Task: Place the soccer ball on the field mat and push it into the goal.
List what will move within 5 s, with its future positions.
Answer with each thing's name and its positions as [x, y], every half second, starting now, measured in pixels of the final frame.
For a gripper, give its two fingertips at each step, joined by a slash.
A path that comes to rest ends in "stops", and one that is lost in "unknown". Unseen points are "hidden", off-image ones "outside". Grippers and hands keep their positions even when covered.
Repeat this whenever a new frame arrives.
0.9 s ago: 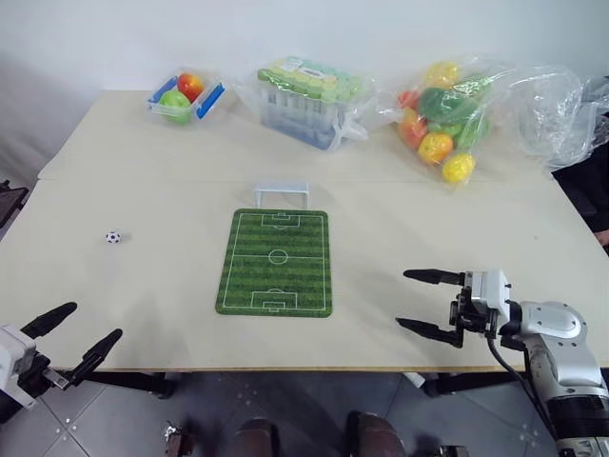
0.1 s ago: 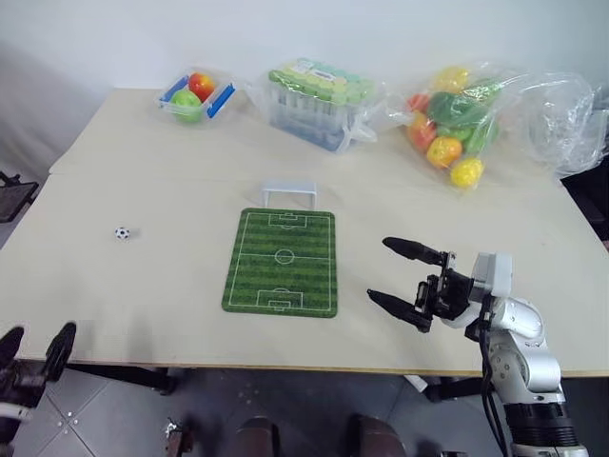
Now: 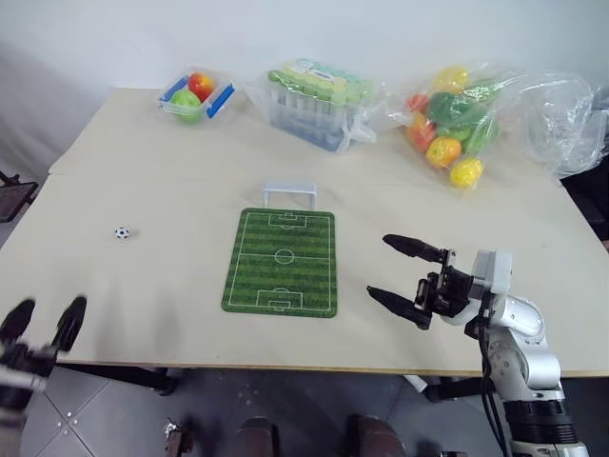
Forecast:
small black and white soccer ball: [122, 233] [103, 242] [109, 239] [117, 234] [236, 281] [276, 292] [279, 296] [277, 297] [275, 299] [278, 298] hidden
left gripper: [32, 300]/[84, 297] [87, 224]/[132, 223] [88, 236]/[128, 233] [111, 228]/[132, 230] [245, 272]/[249, 288] [283, 285]/[285, 301] [286, 288]/[288, 305] [259, 309]/[260, 322] [231, 329]/[233, 339] [217, 347]/[218, 355] [249, 292]/[251, 299]
right gripper: [383, 238]/[367, 288] [376, 239]/[361, 286] [378, 240]/[360, 284] [378, 233]/[358, 277] [404, 281]/[403, 337] [414, 291]/[410, 348] [414, 293]/[407, 349] [408, 285]/[401, 341] [403, 276]/[394, 332] [400, 272]/[391, 328] [407, 272]/[391, 321]

